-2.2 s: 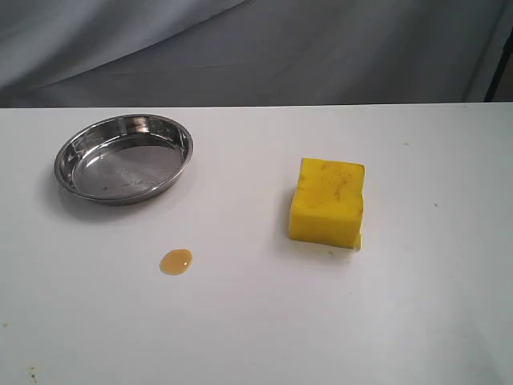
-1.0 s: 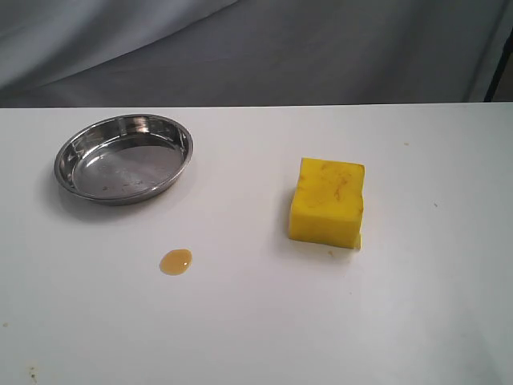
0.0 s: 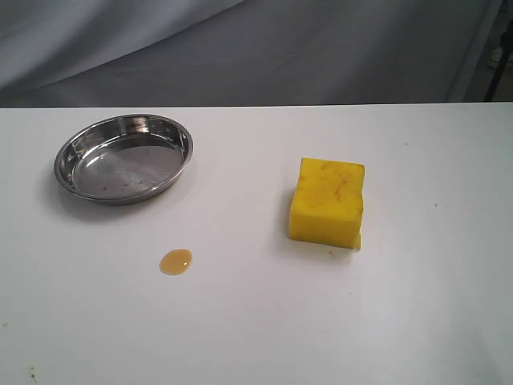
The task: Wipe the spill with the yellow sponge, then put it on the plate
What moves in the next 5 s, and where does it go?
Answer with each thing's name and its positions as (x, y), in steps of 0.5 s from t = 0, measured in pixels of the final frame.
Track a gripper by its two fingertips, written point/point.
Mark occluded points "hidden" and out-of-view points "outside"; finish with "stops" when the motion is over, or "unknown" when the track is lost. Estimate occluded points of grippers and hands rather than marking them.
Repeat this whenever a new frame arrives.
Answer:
robot's left gripper: outside outside outside outside (52, 45)/(52, 45) (89, 65)/(89, 65) (151, 74)/(151, 74) (154, 51)/(154, 51) (163, 1)/(163, 1) outside outside

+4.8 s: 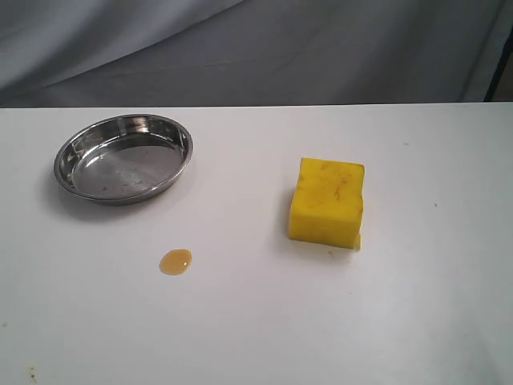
robot's left gripper: outside (236, 10)/(236, 10) (265, 111)/(265, 111) (338, 154)/(338, 154) (326, 133)/(355, 156) (309, 128)/(371, 161) (315, 145)/(379, 166) (316, 160)/(377, 180) (315, 163)/(376, 184) (314, 167)/(374, 188) (318, 168)/(380, 186)

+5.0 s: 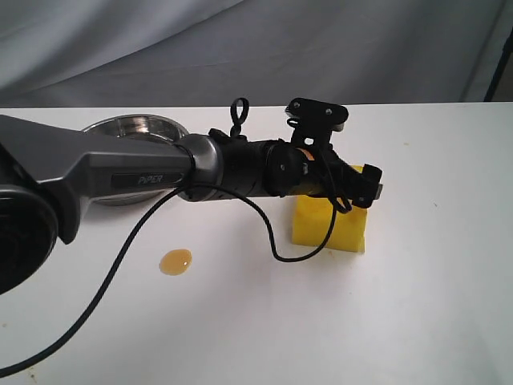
robot's left gripper: (318, 168)/(380, 186) (310, 147)/(375, 159) (304, 164)/(367, 177) (294, 177)/(355, 191) (314, 174)/(378, 189) (316, 170)/(380, 193) (318, 169)/(381, 194) (317, 170)/(381, 193) (307, 184)/(373, 203) (302, 189)/(369, 203) (312, 190)/(380, 202)

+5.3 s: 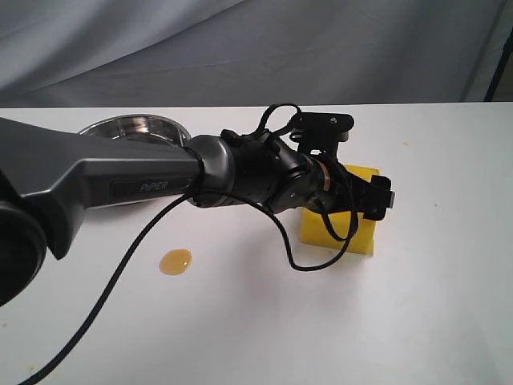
yellow sponge: (341, 209) (344, 208) (348, 208) (347, 203) (341, 213) (340, 233) (366, 268) (336, 256) (265, 244) (177, 233) (179, 237)
robot's left gripper: (316, 192)/(384, 202) (318, 191)/(386, 202) (322, 197)/(386, 210) (347, 201)/(360, 205) (332, 179)/(343, 185) (336, 225)/(346, 232) (364, 260)/(374, 269) (333, 256)/(342, 264) (278, 216)/(286, 223) (176, 225)/(185, 229) (186, 238)/(194, 241)

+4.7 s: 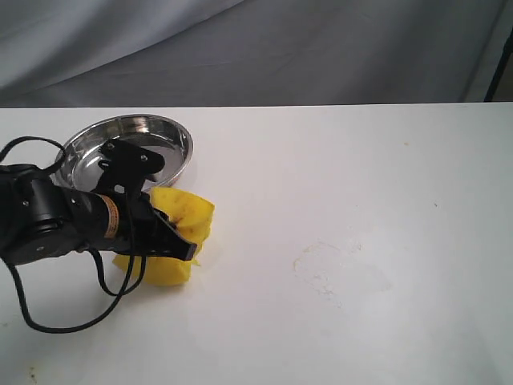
yellow sponge: (166, 236) (200, 243) (269, 259) (305, 248) (308, 246) (270, 246) (214, 251) (160, 251) (129, 245) (88, 225) (91, 174)
robot's left gripper: (166, 226)/(174, 230) (194, 240)/(202, 243) (274, 258)/(281, 263) (297, 240)/(305, 245) (305, 251)/(312, 256) (271, 240)/(279, 245) (211, 251)/(218, 256) (143, 253)/(151, 256) (116, 243)/(124, 246) (77, 228)/(87, 231) (74, 161)/(84, 165)

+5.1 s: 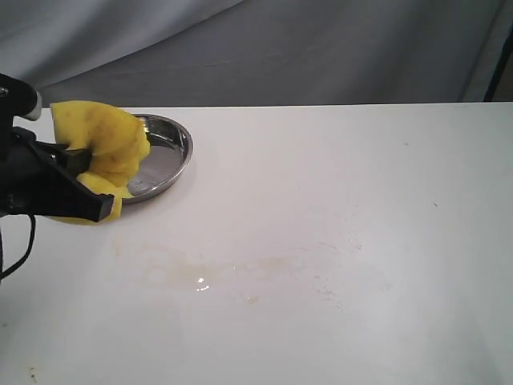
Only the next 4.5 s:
yellow sponge: (95, 162) (54, 111) (87, 113) (114, 137) (116, 139) (109, 126) (108, 120) (115, 128) (110, 147) (109, 158)
robot's left gripper: (80, 156)/(91, 160) (49, 109)/(61, 111) (93, 109)/(101, 109) (111, 128)/(118, 128) (118, 135)/(125, 135) (101, 115)/(108, 115) (109, 113)/(117, 115) (117, 124)/(124, 126) (75, 122)/(134, 133) (65, 64)/(131, 69)

